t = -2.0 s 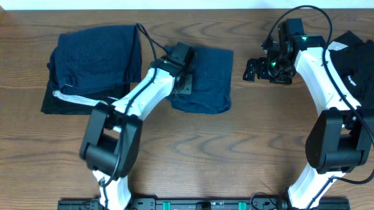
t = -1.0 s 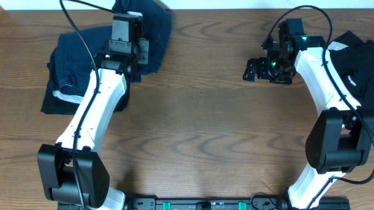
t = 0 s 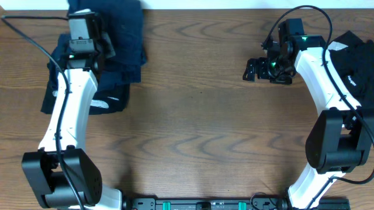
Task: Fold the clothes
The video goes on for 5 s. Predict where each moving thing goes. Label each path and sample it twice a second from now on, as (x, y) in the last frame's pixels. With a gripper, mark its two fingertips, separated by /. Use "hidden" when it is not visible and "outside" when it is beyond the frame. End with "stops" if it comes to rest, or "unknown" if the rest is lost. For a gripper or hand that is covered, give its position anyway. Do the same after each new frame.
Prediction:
folded navy blue shorts: (106, 34) (95, 40) (91, 45) (88, 49) (86, 52) stops
robot's left gripper: (92, 44)/(94, 43) (84, 46)/(86, 45) (83, 51)/(85, 50) (76, 59)/(78, 59) (52, 65)/(77, 61) (48, 47)/(75, 36) (63, 72)/(76, 62) (73, 86)/(85, 76) (52, 67)/(67, 54) (58, 61)/(80, 44) (59, 61)/(81, 44)

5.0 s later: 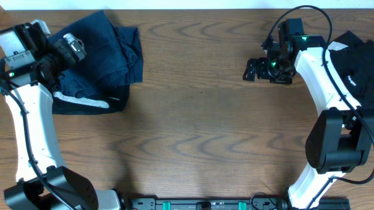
robot's right gripper: (244, 77)/(269, 80) (244, 77)/(269, 80) (234, 46)/(260, 40) (248, 29)/(284, 10) (254, 93)/(288, 76) (253, 117)/(285, 103) (259, 120)/(291, 111) (270, 118)/(303, 114) (274, 117)/(307, 115) stops

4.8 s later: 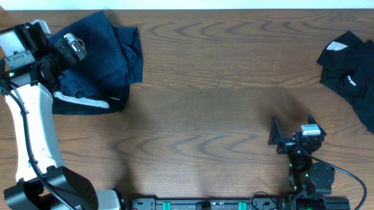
robot's left gripper: (59, 61)/(82, 43) (60, 62)/(82, 45) (64, 73)/(92, 58) (92, 102)/(119, 95) (106, 116)/(131, 111) (103, 119)/(130, 113) (106, 122)/(134, 118) (103, 120)/(133, 119) stops

